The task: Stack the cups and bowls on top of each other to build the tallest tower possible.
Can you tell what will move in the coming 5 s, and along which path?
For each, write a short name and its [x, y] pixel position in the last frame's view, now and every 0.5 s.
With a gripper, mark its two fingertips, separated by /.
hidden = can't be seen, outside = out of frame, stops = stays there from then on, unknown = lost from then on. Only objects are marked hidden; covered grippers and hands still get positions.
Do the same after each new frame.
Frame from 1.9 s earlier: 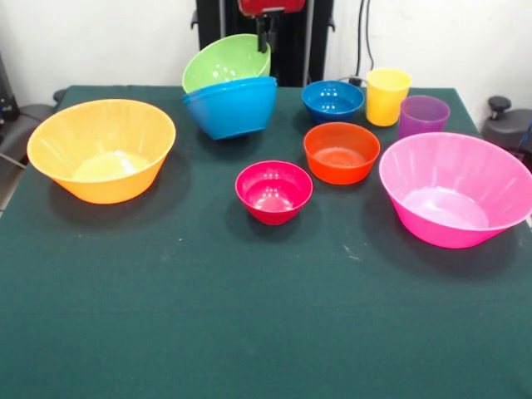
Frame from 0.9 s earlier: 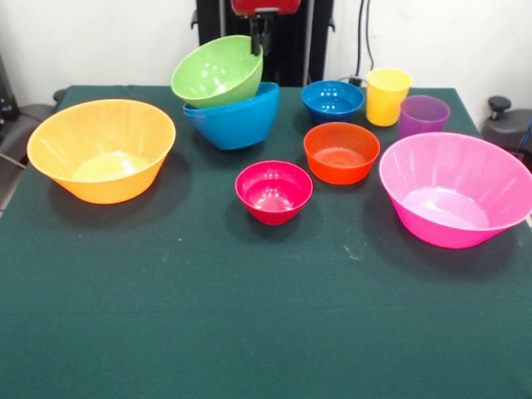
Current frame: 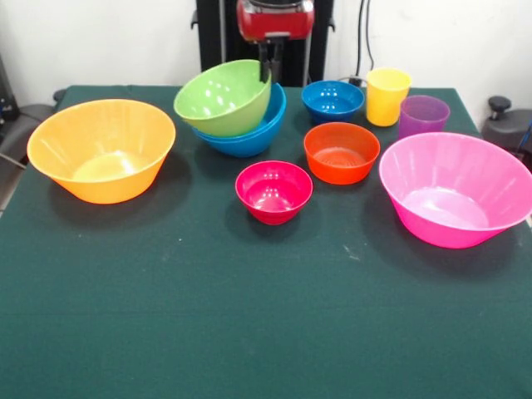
green bowl: [223, 98] [247, 105] [250, 108] [244, 109] [237, 108] [235, 109] [227, 108] [223, 111] [234, 116] stops
light blue bowl: [238, 119] [248, 121] [249, 121] [243, 121] [236, 121] [235, 121] [228, 121] [225, 124] [234, 127] stops
gripper: [273, 81]/[273, 81] [301, 93]/[301, 93] [298, 95]/[298, 95] [292, 96]/[292, 96] [285, 94]/[276, 95] [287, 92]/[263, 93] [280, 91]/[255, 92] [244, 76]/[217, 74] [230, 64]/[202, 61] [235, 64]/[206, 61] [210, 50]/[183, 47]

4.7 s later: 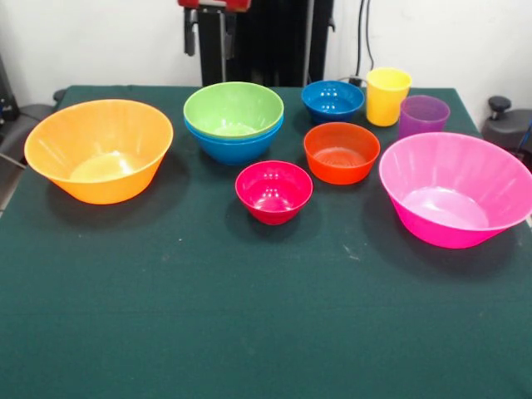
gripper: [226, 57]/[198, 55] [205, 47]/[178, 44] [219, 50]/[193, 49] [236, 59]/[212, 60] [249, 63]/[226, 66] [252, 61]/[231, 65] [246, 68]/[225, 72] [237, 76]/[216, 79] [230, 75]/[210, 77] [233, 82]/[213, 84] [235, 85]/[214, 87]

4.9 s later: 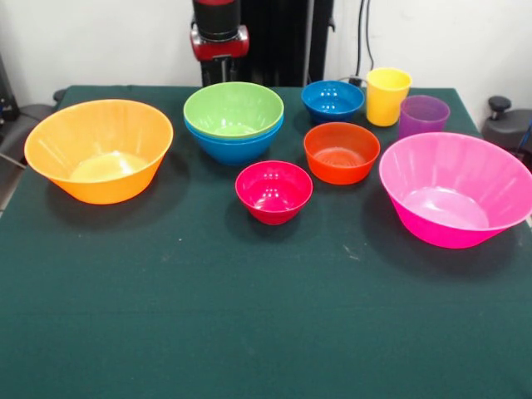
green bowl: [234, 116] [234, 116] [234, 116] [234, 116] [234, 116] [234, 116] [233, 117] [231, 119] [229, 124] [228, 129] [230, 133]
light blue bowl: [234, 127] [234, 127] [234, 127] [234, 127] [234, 127] [234, 127] [234, 128] [232, 132] [229, 136] [228, 141] [230, 145]
gripper: [235, 84]/[215, 87] [236, 86]/[215, 89] [237, 92]/[217, 94] [236, 96]/[215, 99] [245, 100]/[223, 103] [260, 107]/[239, 110] [260, 112]/[238, 114] [252, 114]/[230, 116] [241, 113]/[218, 114] [240, 118]/[216, 119] [243, 121]/[220, 122]

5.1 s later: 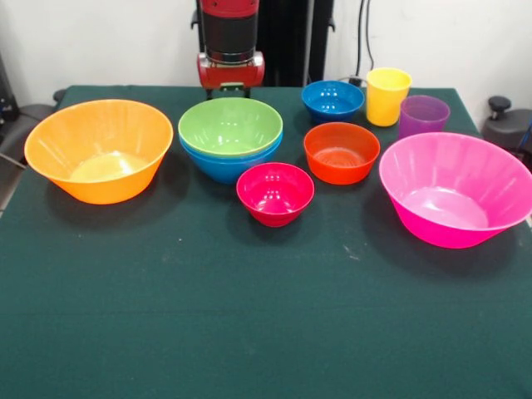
gripper: [244, 121]/[220, 122] [239, 119]/[215, 120] [216, 82]/[191, 80] [204, 64]/[178, 61] [221, 64]/[195, 62] [247, 67]/[220, 66] [270, 69]/[244, 70] [277, 70]/[252, 70] [273, 70]/[248, 70] [259, 70]/[233, 69] [237, 73]/[211, 72]

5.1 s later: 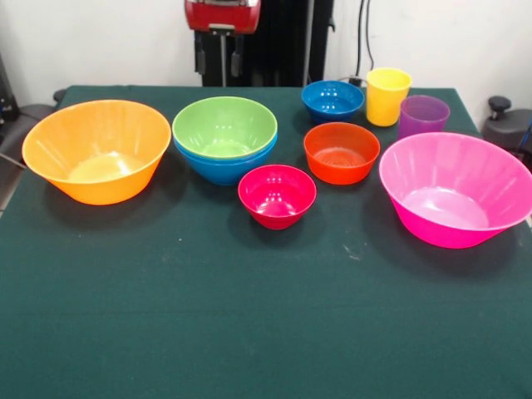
gripper: [235, 74]/[208, 73] [221, 83]/[193, 81] [204, 89]/[176, 88] [193, 100]/[164, 99] [184, 109]/[155, 109] [167, 97]/[138, 98] [165, 100]/[136, 101] [165, 102]/[135, 103] [173, 109]/[144, 111] [188, 118]/[158, 121] [186, 130]/[155, 133]

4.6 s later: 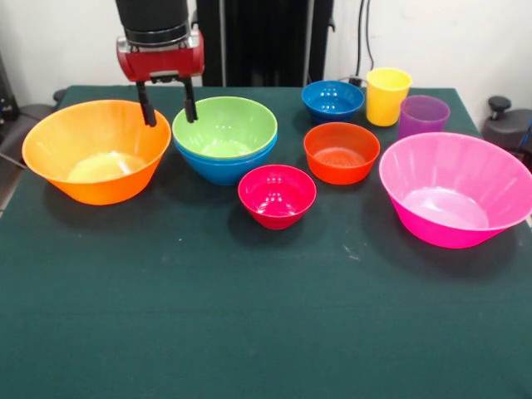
green bowl: [224, 134] [224, 134] [224, 134] [223, 132] [214, 133] [207, 134] [206, 135] [213, 136] [236, 142] stops
light blue bowl: [225, 145] [225, 145] [225, 145] [225, 144] [218, 144] [213, 145] [213, 145] [218, 147] [236, 155] stops
large yellow-orange bowl: [96, 152] [96, 152] [96, 152] [96, 152] [86, 151] [80, 149] [79, 149] [73, 149] [66, 148] [66, 146] [78, 136]
small crimson bowl: [277, 197] [277, 197] [277, 197] [277, 197] [277, 197] [277, 197] [277, 197] [281, 199] [298, 209] stops
gripper: [190, 121]/[160, 124] [181, 134]/[151, 136] [170, 142]/[140, 144] [175, 150]/[147, 151] [162, 155]/[134, 155] [158, 155]/[131, 154] [157, 154]/[129, 153] [146, 153]/[139, 153] [138, 151]/[136, 151] [138, 148]/[135, 148] [134, 120]/[134, 120]

